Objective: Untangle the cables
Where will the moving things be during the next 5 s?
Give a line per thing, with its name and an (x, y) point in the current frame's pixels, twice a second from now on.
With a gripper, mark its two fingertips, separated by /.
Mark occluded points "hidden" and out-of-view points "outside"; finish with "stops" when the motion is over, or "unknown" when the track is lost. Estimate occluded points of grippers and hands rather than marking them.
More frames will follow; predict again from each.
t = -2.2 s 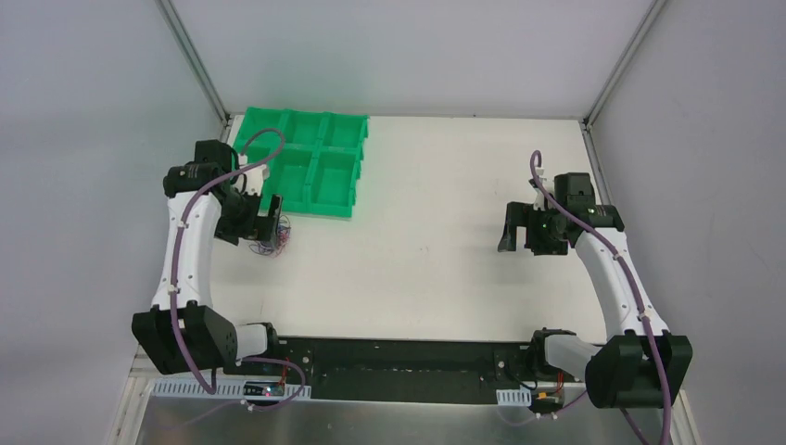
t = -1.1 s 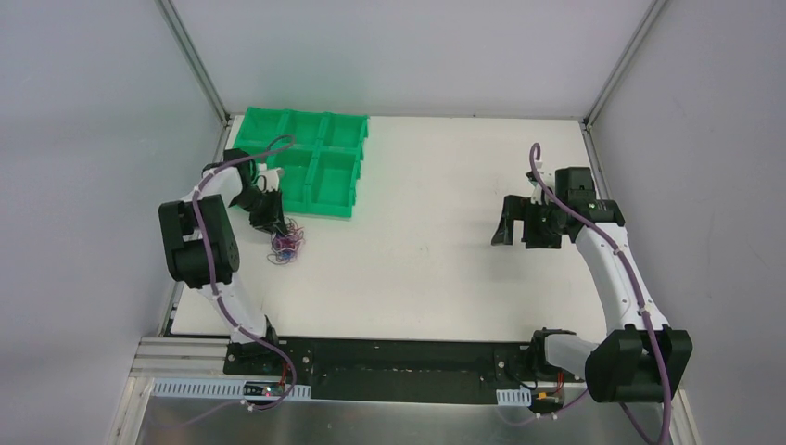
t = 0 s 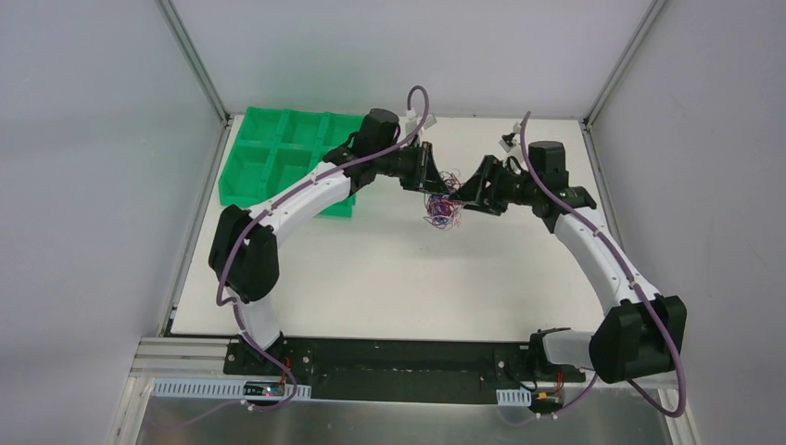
tangled multicoloured cable bundle: (442, 205) (458, 202) (500, 216) (487, 213) (485, 208) (488, 205) (507, 210) (526, 215) (519, 214) (509, 207) (489, 206)
thin white cable: (442, 205) (456, 202) (498, 216) (473, 211) (452, 204) (423, 193) (372, 169) (322, 146) (301, 108) (280, 88) (287, 108)
thin black cable: (442, 205) (456, 200) (498, 214) (476, 210) (458, 203) (440, 193) (419, 178) (399, 162) (366, 129) (327, 104) (323, 124)
robot's left gripper: (449, 192)/(450, 192) (433, 188)/(436, 189) (377, 176)/(385, 179) (428, 208)/(445, 222) (428, 217)/(429, 217) (384, 186)/(384, 187) (334, 161)/(335, 161) (281, 103)/(282, 103) (233, 28)/(234, 28) outside (152, 3)/(152, 2)
robot's right gripper: (450, 198)/(461, 204) (482, 195)/(482, 195) (528, 207)/(528, 207) (469, 210)/(469, 210) (494, 203)/(494, 203) (535, 207)/(535, 207) (558, 216)/(558, 216) (571, 231)/(571, 231) (579, 244)/(579, 244) (589, 246)/(589, 246) (598, 245)/(598, 245)

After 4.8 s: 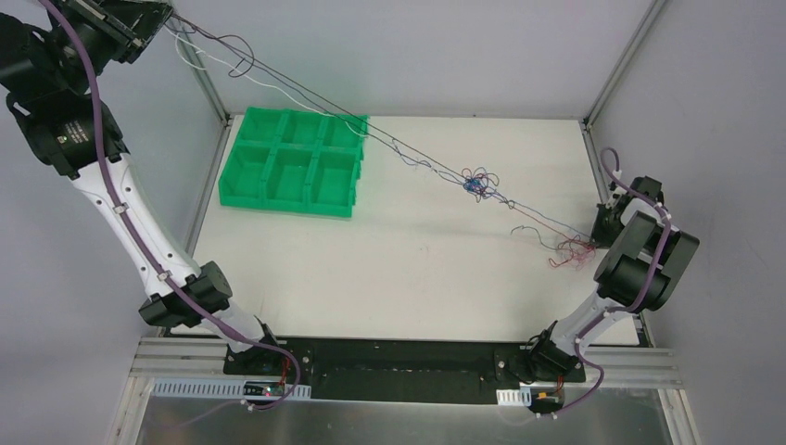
tangled multicoloured cable bundle: (497, 199) (476, 217) (456, 234) (447, 242) (447, 242) (447, 242) (473, 236) (491, 233) (495, 234) (490, 238) (489, 238)
thin white cable: (260, 82) (328, 150) (389, 210) (394, 221) (394, 221) (394, 221) (349, 181) (305, 148) (303, 147) (316, 170) (315, 174)
thin black cable: (305, 95) (353, 171) (393, 242) (369, 267) (365, 270) (365, 270) (391, 250) (409, 235) (418, 236) (410, 246) (405, 247)
robot's left gripper: outside (295, 59)/(296, 59) (368, 179)/(369, 179) (311, 241)/(325, 250) (356, 216)/(372, 228) (382, 226)/(397, 228) (373, 181)/(374, 181) (276, 86)/(277, 86) (275, 89)/(275, 89) (310, 164)/(310, 164) (309, 156)/(310, 156)
robot's right gripper: (594, 246)/(594, 246) (577, 227)/(577, 227) (542, 204)/(568, 210) (478, 215)/(502, 210) (449, 223)/(472, 220) (442, 232)/(463, 230) (469, 235)/(469, 235) (514, 231)/(514, 231) (521, 234)/(521, 234) (476, 217)/(503, 209) (389, 241)/(404, 219)

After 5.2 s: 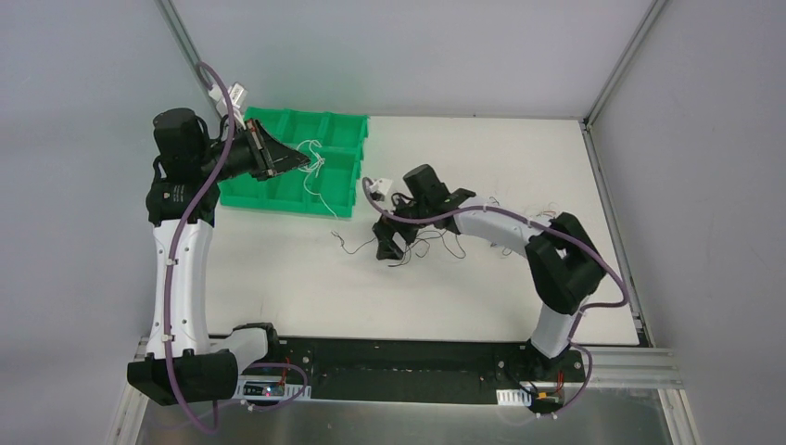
thin white cable: (314, 172) (305, 172) (265, 180) (256, 194) (294, 221) (321, 275) (325, 284) (325, 284) (323, 281) (310, 246) (295, 173)
thin black cable: (405, 247) (420, 247) (451, 238) (458, 247) stops
robot's left gripper: (309, 155)/(310, 155) (285, 146)/(286, 146) (230, 178)/(231, 178) (261, 190)/(262, 190) (301, 229)/(302, 230) (284, 257)/(303, 272) (279, 253)/(303, 270) (300, 261)/(327, 275) (314, 271)/(323, 276) (319, 229)/(320, 229) (303, 159)/(304, 160)
robot's right gripper: (378, 256)/(388, 232) (387, 250)/(387, 250) (470, 231)/(470, 231) (464, 231)/(464, 231) stops

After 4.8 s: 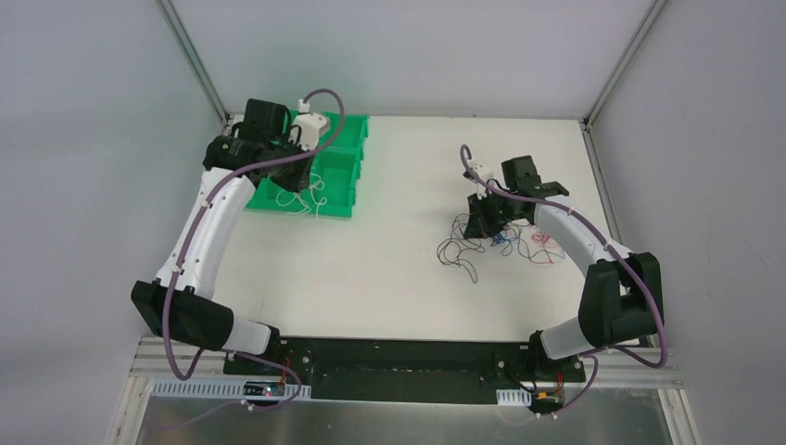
tangled multicoloured cable bundle: (499, 243) (499, 243) (499, 242) (499, 240) (499, 237) (496, 234) (497, 241) (497, 241) (497, 241) (497, 241) (485, 226)
thin white cable: (303, 195) (277, 127) (268, 109) (268, 118) (268, 126) stops
thin black cable: (458, 250) (458, 250) (457, 247) (457, 244) (456, 241) (443, 224) (449, 247) (452, 248) (454, 246) (454, 244) (422, 204)
robot's left gripper: (308, 185)/(310, 186) (271, 98)/(272, 98) (264, 85)/(265, 85) (245, 117)/(246, 116) (231, 112)/(260, 104) (254, 120)/(284, 125) (372, 216)/(384, 237) (437, 267)/(436, 279) (445, 265)/(441, 275) (445, 260)/(445, 261) (396, 197)/(396, 198)
robot's right gripper: (465, 236)/(465, 236) (463, 232)/(463, 232) (459, 231)/(459, 231) (458, 229)/(458, 229) (448, 217)/(448, 217) (415, 202)/(415, 202) (454, 224)/(471, 223) (472, 236)/(484, 237) (477, 243)/(488, 244) (479, 245)/(489, 245) (488, 244)/(494, 244)

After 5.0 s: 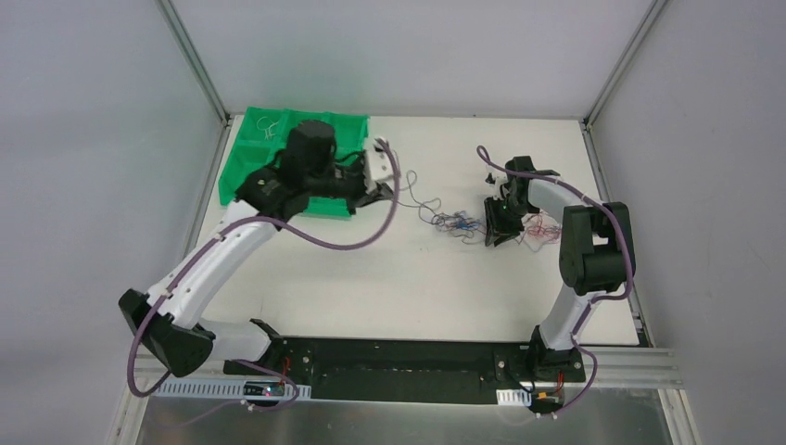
tangled multicoloured cable bundle: (485, 226) (416, 221) (424, 225) (420, 223) (417, 217) (432, 216) (456, 226) (464, 229) stops
thin black cable: (421, 203) (360, 166) (365, 170) (362, 160) (351, 134) (332, 99) (283, 70) (232, 95) (236, 122) (235, 129) (230, 117)
robot's left gripper: (395, 195)/(395, 196) (340, 131)/(341, 132) (350, 124)/(351, 125) (352, 117)/(352, 118) (347, 104)/(348, 104) (305, 54)/(306, 54) (248, 16)/(249, 16) (229, 32)/(231, 33) (249, 82)/(250, 82) (217, 90)/(218, 90) (211, 75)/(212, 75)
robot's right gripper: (488, 244)/(495, 244) (483, 243)/(494, 243) (430, 213)/(451, 203) (377, 231)/(395, 214) (380, 214)/(380, 214) (401, 204)/(402, 203) (448, 225)/(449, 224) (463, 234)/(465, 234) stops

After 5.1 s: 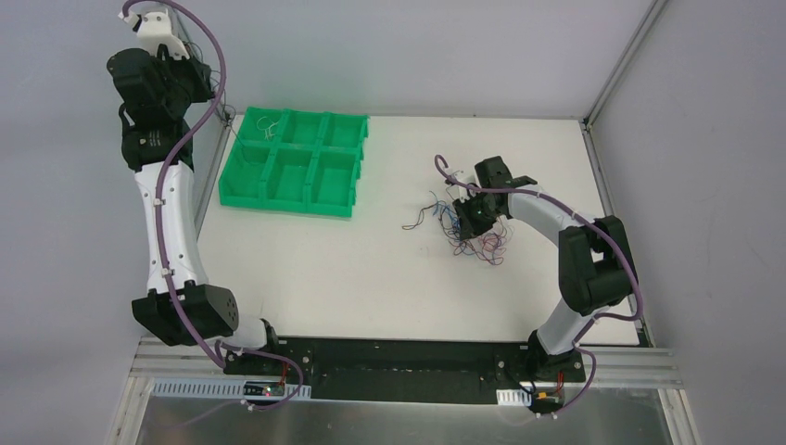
tangled multicoloured cable bundle: (464, 229) (464, 229) (464, 229) (464, 229) (464, 229) (464, 229) (464, 229) (460, 228) (456, 228) (437, 241) (437, 246)
thin black cable: (228, 113) (228, 127) (225, 133) (218, 116) (230, 141) (240, 172) (244, 178) stops
robot's left gripper: (205, 66)/(206, 66) (200, 76)/(202, 76) (220, 100)/(221, 100) (192, 58)/(194, 58) (215, 98)/(217, 98) (244, 142)/(245, 142) (236, 158)/(253, 156) (215, 127)/(251, 130) (302, 159)/(326, 183) (375, 209)/(382, 237) (401, 219)/(402, 233)
robot's right gripper: (461, 238)/(463, 237) (461, 241)/(463, 240) (461, 243)/(463, 242) (461, 242)/(462, 242) (460, 243)/(462, 242) (459, 246)/(461, 245) (459, 246)/(460, 246) (459, 237)/(460, 237) (443, 234)/(443, 233) (422, 252)/(422, 251) (423, 259)/(423, 258)

